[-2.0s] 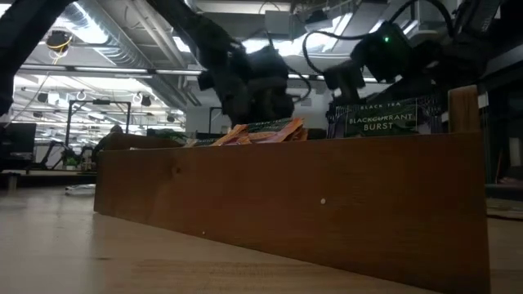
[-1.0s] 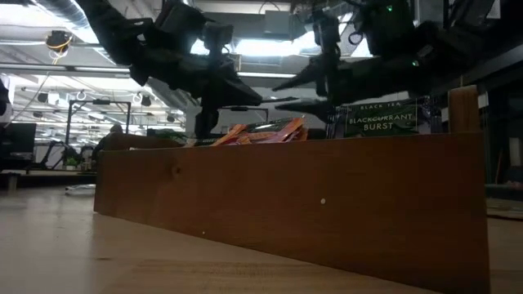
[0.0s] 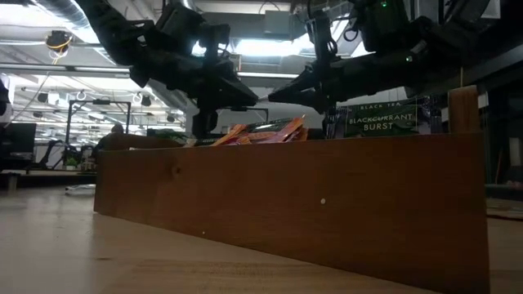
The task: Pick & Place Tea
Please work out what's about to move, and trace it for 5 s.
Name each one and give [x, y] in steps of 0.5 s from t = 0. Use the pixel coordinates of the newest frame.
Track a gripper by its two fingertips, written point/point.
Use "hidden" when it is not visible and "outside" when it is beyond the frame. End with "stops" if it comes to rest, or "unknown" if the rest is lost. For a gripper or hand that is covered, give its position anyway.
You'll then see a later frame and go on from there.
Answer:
beige and green tea packet: [262, 100] [261, 99] [271, 88] [254, 81] [255, 85] [253, 78] [248, 75] [248, 75] [242, 72] [235, 68] [221, 66]
robot's left gripper: [255, 101]/[256, 97] [248, 96]/[249, 86] [270, 77]/[270, 67] [276, 64]/[276, 55] [267, 71]/[266, 67] [268, 80]/[266, 64] [266, 81]/[262, 56] [268, 79]/[264, 59] [262, 64]/[262, 63] [248, 61]/[248, 61] [227, 56]/[227, 56]
robot's right gripper: [269, 98]/[269, 99] [276, 100]/[276, 100] [276, 91]/[276, 91] [270, 83]/[270, 84] [268, 71]/[268, 72] [269, 70]/[269, 71] [269, 70]/[269, 71] [268, 72]/[268, 73] [267, 72]/[267, 75] [262, 61]/[263, 74] [257, 53]/[257, 65]

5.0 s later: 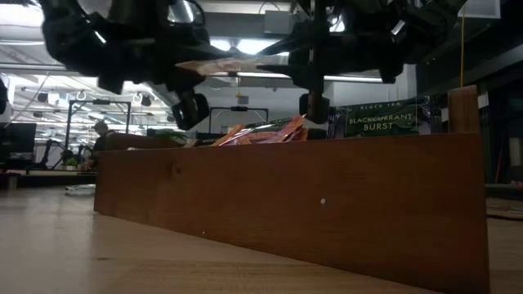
beige and green tea packet: [221, 66] [217, 62] [199, 84] [212, 119] [200, 124] [185, 141] [180, 147] [178, 150] stops
robot's left gripper: [227, 56]/[227, 56] [224, 51]/[224, 51] [204, 71]/[204, 70] [216, 102]/[216, 102] [209, 109]/[209, 109] [207, 117]/[207, 106] [219, 80]/[217, 65] [240, 72]/[239, 63] [257, 80]/[256, 73] [247, 105]/[248, 101] [247, 105]/[247, 104]
robot's right gripper: [257, 53]/[257, 65] [250, 45]/[251, 56] [250, 45]/[251, 56] [250, 47]/[250, 58] [250, 47]/[250, 58] [250, 47]/[250, 58] [252, 42]/[252, 54] [296, 89]/[299, 97] [332, 92]/[339, 103] [344, 130]/[345, 131] [374, 222]/[374, 222]

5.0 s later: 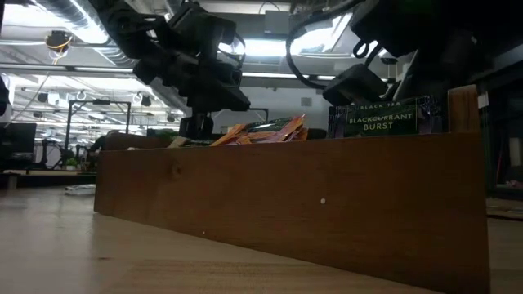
robot's left gripper: [247, 105]/[247, 104] [246, 114]/[248, 105] [253, 139]/[256, 115] [281, 166]/[284, 143] [275, 187]/[278, 166] [288, 185]/[293, 164] [293, 175]/[294, 173] [290, 175]/[290, 175] [274, 167]/[274, 167] [264, 99]/[264, 99] [213, 21]/[213, 20]
robot's right gripper: [374, 222]/[374, 222] [376, 233]/[377, 234] [372, 232]/[373, 232] [365, 230]/[366, 230] [364, 229]/[365, 230] [362, 228]/[363, 228] [359, 227]/[360, 228] [357, 222]/[362, 226] [391, 171]/[396, 174] [398, 165]/[404, 169] [395, 163]/[401, 166]

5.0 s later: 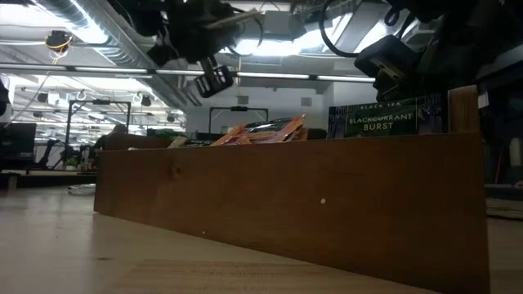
beige and green tea packet: [232, 20] [167, 53] [145, 103] [157, 107] [168, 113] [172, 122] [176, 132] [180, 147] stops
robot's left gripper: [213, 21]/[213, 20] [157, 43]/[157, 43] [147, 86]/[147, 86] [158, 86]/[158, 86] [180, 95]/[179, 95] [175, 89]/[175, 89] [174, 110]/[173, 110] [181, 115]/[168, 105] [206, 75]/[193, 56] [273, 56]/[267, 38] [263, 67]/[258, 48]
robot's right gripper: [395, 163]/[401, 166] [391, 160]/[396, 163] [388, 157]/[393, 161] [383, 158]/[388, 161] [384, 159]/[389, 162] [384, 159]/[390, 162] [384, 158]/[389, 162] [384, 158]/[389, 162] [439, 145]/[444, 148] [514, 151]/[521, 153] [521, 216]/outside

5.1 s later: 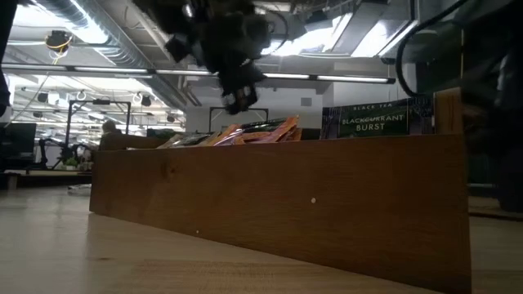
robot's left gripper: [263, 73]/[259, 55] [269, 95]/[269, 78] [277, 103]/[277, 91] [296, 136]/[296, 136] [299, 189]/[299, 189] [294, 198]/[294, 198] [290, 209]/[291, 209] stops
robot's right gripper: [512, 217]/[516, 219] [366, 204]/[368, 206] [345, 164]/[346, 165] [353, 145]/[358, 150] [368, 147]/[378, 153] [370, 153]/[380, 159] [376, 161]/[387, 166] [376, 193]/[387, 200] [364, 204]/[375, 211] [355, 200]/[365, 207] [360, 203]/[361, 204]

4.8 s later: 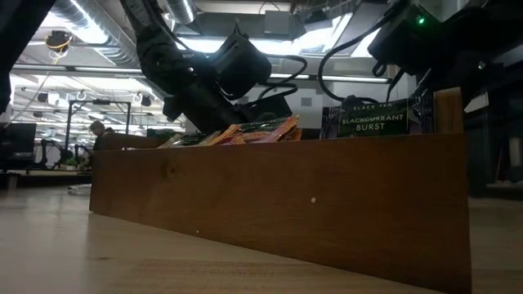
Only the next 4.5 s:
tan tea packet: hidden hidden [320, 145] [312, 117] [308, 100] [296, 78] [289, 68] stops
robot's left gripper: [289, 211]/[289, 211] [266, 183]/[266, 183] [252, 116]/[253, 114] [243, 121]/[249, 113] [268, 102]/[281, 81] [269, 104]/[280, 83] [280, 86]/[287, 65] [284, 77]/[287, 69] [286, 72]/[286, 72] [284, 56]/[284, 56]
robot's right gripper: [359, 203]/[361, 205] [362, 204]/[363, 204] [338, 148]/[338, 148] [335, 97]/[335, 97] [330, 86]/[330, 86] [315, 65]/[315, 65] [310, 60]/[310, 60] [310, 60]/[310, 60] [304, 66]/[306, 66] [314, 20]/[319, 39]

